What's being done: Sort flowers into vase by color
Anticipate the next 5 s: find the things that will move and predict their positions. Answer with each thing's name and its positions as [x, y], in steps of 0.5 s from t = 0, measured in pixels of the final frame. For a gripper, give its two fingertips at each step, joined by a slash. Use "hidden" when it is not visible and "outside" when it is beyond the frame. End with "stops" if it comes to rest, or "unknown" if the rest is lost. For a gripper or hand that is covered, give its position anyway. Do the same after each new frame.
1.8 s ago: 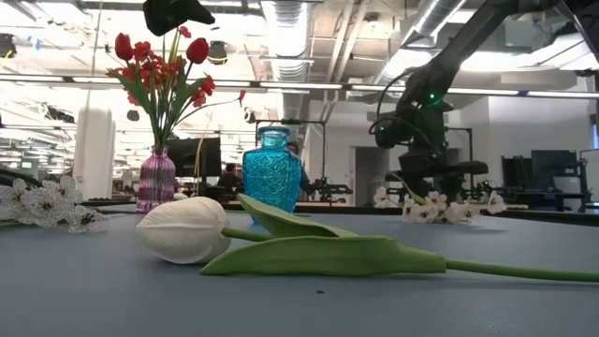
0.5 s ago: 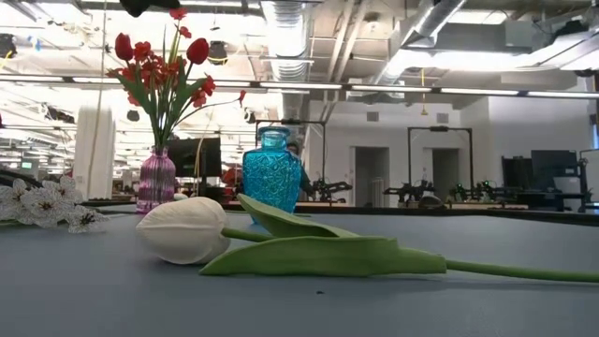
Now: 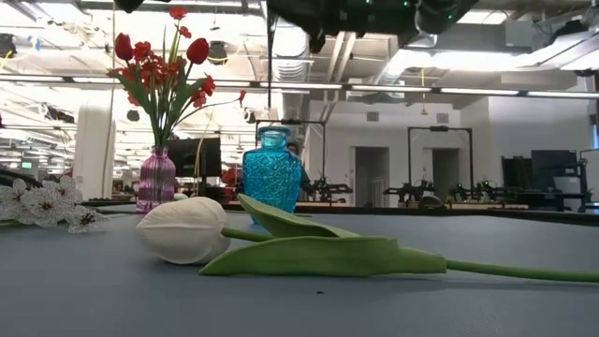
white flower bunch with thin leaves: [270, 14] [270, 26] [279, 51] [290, 68] [298, 78] [300, 80] stops
robot's right gripper: [268, 1]/[268, 3] [264, 38]/[264, 39] [272, 69]/[272, 75] [283, 72]/[281, 92] [341, 55]/[332, 79] outside/[348, 20] outside/[336, 3] [294, 104]/[304, 115] [289, 179]/[299, 188] [288, 205]/[298, 205] [287, 216]/[296, 213]

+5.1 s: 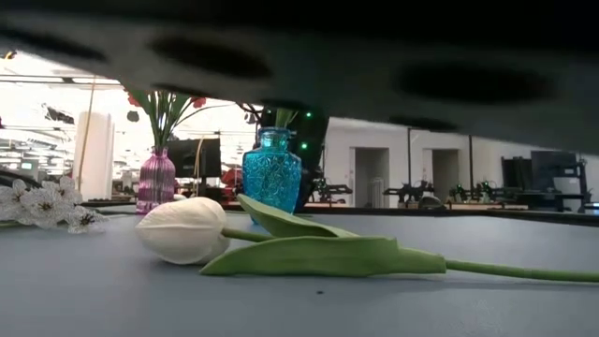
robot's right gripper: [290, 217]/[297, 214] [303, 217]/[303, 217] [314, 218]/[314, 218] [322, 219]/[321, 219] [341, 219]/[341, 219] [308, 183]/[310, 185] [331, 177]/[331, 179] [311, 169]/[312, 170] [310, 204]/[313, 201] [303, 215]/[307, 213] [311, 221]/[312, 220]

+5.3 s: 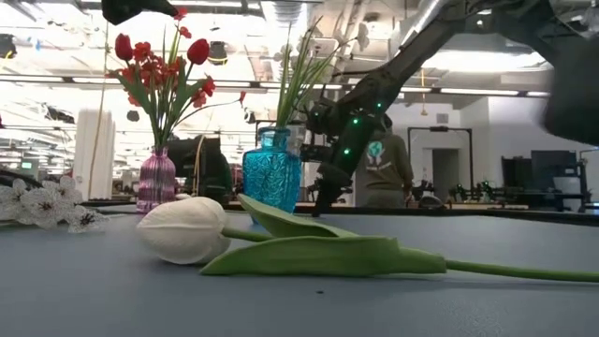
blue and white tulip: [245, 209] [281, 210] [345, 211] [367, 212] [370, 197] [374, 173] [361, 122] hidden hidden hidden hidden
robot's left gripper: [177, 13]/outside [177, 13]/outside [179, 14]/outside [179, 13]/outside [180, 3]/outside [181, 3]/outside outside outside outside stops
robot's right gripper: [323, 225]/[324, 225] [372, 235]/[372, 235] [451, 214]/[451, 213] [388, 181]/[390, 183] [387, 231]/[390, 230] [399, 212]/[399, 212] [370, 87]/[370, 87] outside outside outside outside

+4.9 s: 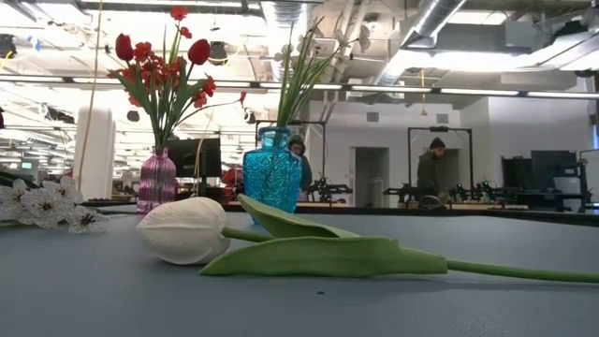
blue and white tulip: hidden hidden hidden [256, 9] [253, 20] [258, 38] [266, 65] [268, 81] [252, 78] [248, 76] [247, 75]
robot's left gripper: outside outside outside outside [259, 26]/[259, 26] [267, 48]/[267, 48] [282, 78]/[282, 77] [272, 88]/[275, 83] [237, 81]/[237, 73] [154, 102]/[154, 96] [126, 93]/[123, 89]

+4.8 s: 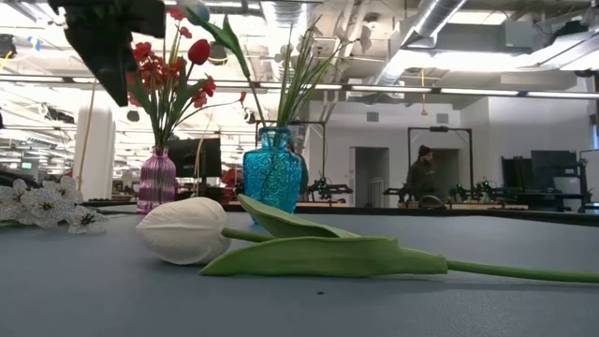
white speckled flower bunch: [51, 206] [51, 206] [51, 206] [51, 206] [51, 206] [51, 206] [21, 204] [11, 132] hidden hidden hidden
robot's left gripper: [124, 106]/[121, 102] [100, 91]/[101, 89] [82, 144]/[90, 142] [88, 180]/[98, 178] [97, 192]/[116, 187] [83, 220]/[106, 220] [89, 215]/[90, 215] [82, 153]/[82, 153] [140, 21]/[140, 20] outside outside

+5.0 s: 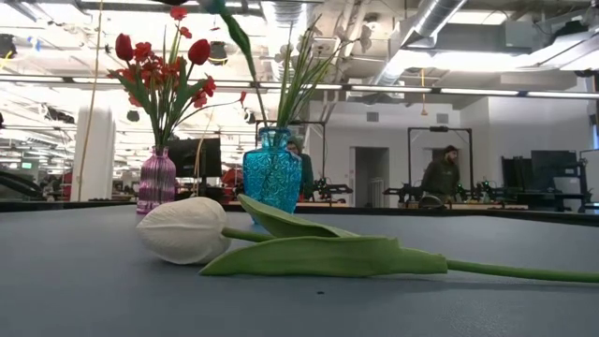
white speckled flower bunch: hidden hidden hidden hidden hidden hidden hidden hidden [256, 5] [256, 10] [254, 19]
robot's left gripper: outside outside outside outside outside outside outside outside outside outside [272, 15]/[272, 15]

